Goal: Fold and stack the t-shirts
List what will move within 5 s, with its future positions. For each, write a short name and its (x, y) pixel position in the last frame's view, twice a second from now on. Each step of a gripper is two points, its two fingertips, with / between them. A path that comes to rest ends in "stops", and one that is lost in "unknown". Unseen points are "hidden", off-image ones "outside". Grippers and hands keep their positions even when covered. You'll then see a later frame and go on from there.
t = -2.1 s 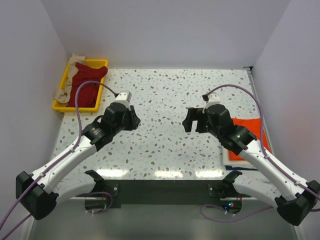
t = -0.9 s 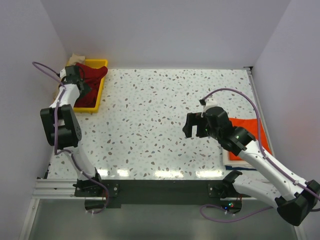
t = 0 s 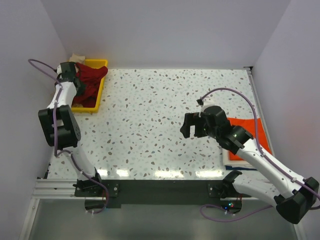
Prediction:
dark red t-shirt: (87, 85) (95, 72) (128, 108) (134, 116) (134, 116) (134, 116) (134, 116) (139, 115) (150, 112) (153, 99) (155, 92)
robot's left gripper: (82, 91)/(82, 91) (92, 51)/(92, 51) (144, 103)/(147, 102) (131, 124)/(138, 122) (114, 136)/(120, 132) (114, 136)/(120, 132) (115, 142)/(120, 138) (121, 137)/(122, 136) (109, 109)/(109, 109) (90, 83)/(90, 83) (74, 55)/(74, 55)
robot's right gripper: (181, 130)/(197, 127) (178, 126)/(195, 123) (178, 124)/(194, 122) (167, 132)/(182, 130) (144, 123)/(158, 119) (148, 122)/(159, 119) (167, 115)/(167, 115) (185, 116)/(185, 116) (199, 99)/(199, 99) (225, 75)/(225, 75) (243, 58)/(243, 58)

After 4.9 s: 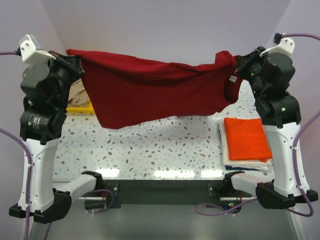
dark red t-shirt: (154, 91) (158, 102) (161, 110) (164, 111) (164, 111) (164, 111) (163, 111) (159, 112) (158, 112) (158, 112) (159, 108)
robot's left gripper: (77, 55)/(77, 55) (56, 54)/(56, 54) (104, 63)/(104, 63) (95, 86)/(102, 79) (96, 139)/(101, 132) (107, 150)/(112, 144) (107, 145)/(107, 144) (92, 137)/(92, 137) (91, 135)/(91, 135) (92, 134)/(92, 134) (92, 123)/(92, 123)
robot's right gripper: (240, 57)/(240, 57) (257, 59)/(257, 59) (208, 63)/(209, 64) (204, 80)/(214, 86) (207, 113)/(218, 118) (206, 116)/(217, 121) (206, 116)/(216, 121) (204, 121)/(214, 126) (200, 135)/(209, 139) (201, 132)/(204, 134) (207, 121)/(207, 121)

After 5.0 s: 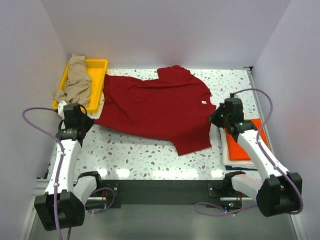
dark red t-shirt: (159, 108) (158, 99) (160, 112) (160, 84) (162, 50) (164, 86) (165, 98) (165, 101) (165, 101) (165, 98) (166, 97)
robot's left gripper: (91, 121)/(91, 121) (58, 78)/(58, 78) (56, 63)/(56, 63) (83, 33)/(83, 33) (75, 24)/(75, 24) (99, 91)/(99, 91) (103, 118)/(103, 118) (99, 130)/(99, 130) (99, 121)/(99, 121) (108, 100)/(108, 100) (109, 99)/(109, 99)
robot's right gripper: (208, 118)/(208, 118) (241, 82)/(241, 82) (255, 70)/(255, 70) (215, 40)/(215, 40) (228, 27)/(228, 27) (213, 93)/(213, 93) (212, 119)/(212, 119) (215, 131)/(215, 131) (213, 127)/(213, 127) (209, 113)/(209, 113) (214, 112)/(214, 112)

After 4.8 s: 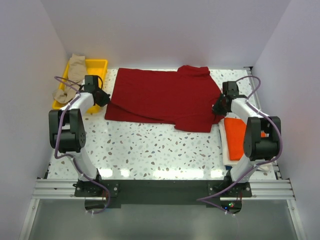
robot's left gripper: (109, 101)/(109, 101) (110, 97)/(110, 97) (111, 99)/(114, 95) (106, 111)/(111, 105) (110, 119)/(115, 113) (111, 118)/(115, 112) (112, 114)/(116, 108) (112, 116)/(116, 110) (108, 120)/(112, 113) (108, 120)/(112, 114) (109, 117)/(109, 117)
robot's right gripper: (214, 112)/(214, 112) (216, 111)/(216, 111) (212, 109)/(218, 113) (205, 115)/(213, 120) (205, 127)/(212, 131) (205, 116)/(205, 116) (200, 94)/(200, 94) (203, 96)/(203, 96) (206, 96)/(208, 98) (198, 105)/(206, 110) (193, 112)/(200, 116)

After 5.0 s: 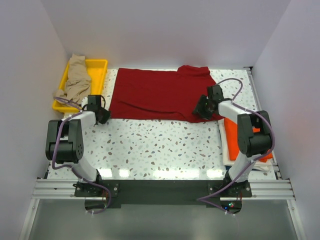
stack of folded orange, white and blue t-shirts: (246, 143) (246, 143) (246, 143) (246, 143) (246, 143) (250, 147) (254, 150) stops
robot's left gripper: (109, 117)/(109, 117) (109, 117)/(109, 117) (109, 116)/(109, 116) (109, 117)/(109, 117) (108, 117)/(108, 117) (108, 117)/(108, 117) (108, 117)/(108, 117) (108, 117)/(108, 117) (108, 117)/(108, 117) (108, 117)/(108, 117) (103, 118)/(103, 118)
robot's right gripper: (193, 113)/(200, 116) (193, 99)/(194, 99) (185, 92)/(193, 97) (188, 93)/(198, 98) (206, 119)/(216, 127) (209, 125)/(220, 133) (214, 123)/(224, 132) (214, 118)/(218, 124) (220, 114)/(222, 115) (222, 118)/(222, 119) (225, 116)/(225, 116)

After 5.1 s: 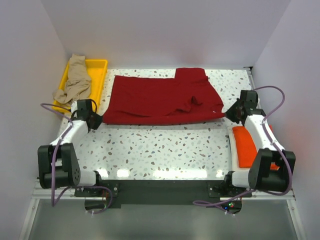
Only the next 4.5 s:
dark red t-shirt: (165, 100) (165, 105) (164, 95) (161, 100) (164, 83) (164, 71) (163, 96) (164, 103) (164, 111) (164, 114)
robot's left gripper: (101, 122)/(101, 122) (99, 124)/(99, 124) (84, 83)/(84, 83) (75, 70)/(75, 70) (87, 42)/(87, 42) (86, 49)/(86, 49) (103, 111)/(103, 111) (97, 126)/(97, 126) (91, 140)/(96, 133) (90, 118)/(97, 110)
robot's right gripper: (226, 115)/(226, 115) (227, 120)/(227, 120) (243, 80)/(243, 80) (250, 74)/(250, 74) (237, 41)/(237, 41) (238, 43)/(239, 43) (219, 109)/(219, 109) (223, 128)/(223, 128) (222, 137)/(226, 141) (210, 121)/(220, 127)

